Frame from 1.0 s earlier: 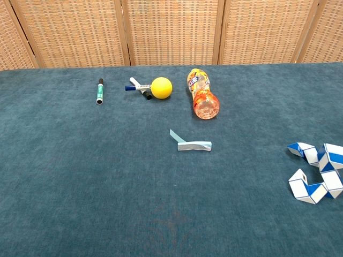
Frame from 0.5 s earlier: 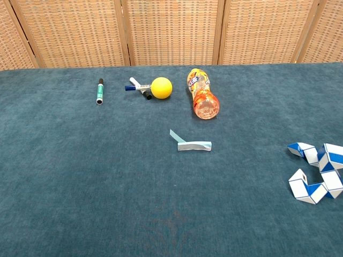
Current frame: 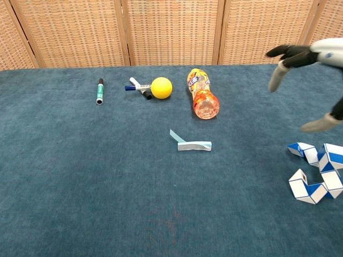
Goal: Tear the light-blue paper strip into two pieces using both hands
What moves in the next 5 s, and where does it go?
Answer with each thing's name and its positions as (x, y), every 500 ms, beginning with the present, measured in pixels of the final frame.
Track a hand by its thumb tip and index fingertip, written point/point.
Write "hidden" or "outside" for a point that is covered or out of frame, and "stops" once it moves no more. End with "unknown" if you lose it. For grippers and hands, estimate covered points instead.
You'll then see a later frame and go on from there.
light-blue paper strip pad: (195, 146) (195, 146) (195, 146) (195, 146) (195, 146) (195, 143) (193, 130) (186, 116) (179, 114) stops
thin light-blue paper slip: (177, 137) (177, 137) (177, 137) (177, 137) (177, 137) (178, 135) (174, 120) (165, 107) (158, 104) stops
left robot hand: outside outside outside outside outside outside outside (67, 73)/(91, 28) (109, 83)/(126, 50) (132, 100)/(144, 77) (145, 100)/(152, 88)
right robot hand: (302, 128)/(272, 90) (237, 144)/(225, 119) (218, 142)/(213, 127) (215, 149)/(211, 134) (211, 150)/(207, 140) (209, 143)/(209, 137) (208, 129)/(208, 124) (203, 115)/(203, 110) (196, 112)/(196, 107) stops

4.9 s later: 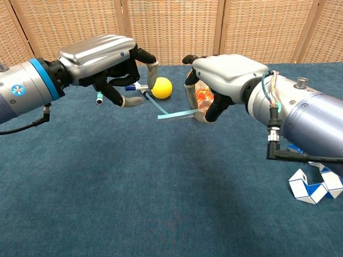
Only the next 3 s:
light-blue paper strip pad: (178, 115) (181, 113) (186, 111) (194, 105) (205, 114) (184, 130) (184, 130)
thin light-blue paper slip: (156, 105) (160, 104) (165, 103) (151, 106) (90, 101) (89, 126) (89, 126)
left robot hand: (144, 100)/(151, 87) (152, 99)/(155, 93) (156, 98)/(159, 96) (140, 98)/(142, 97) (81, 99)/(80, 93) (34, 94)/(55, 33) outside
right robot hand: (195, 114)/(195, 109) (199, 112)/(199, 106) (203, 108)/(203, 103) (211, 103)/(211, 97) (222, 111)/(217, 96) (241, 97)/(230, 36) (307, 70)/(316, 0)

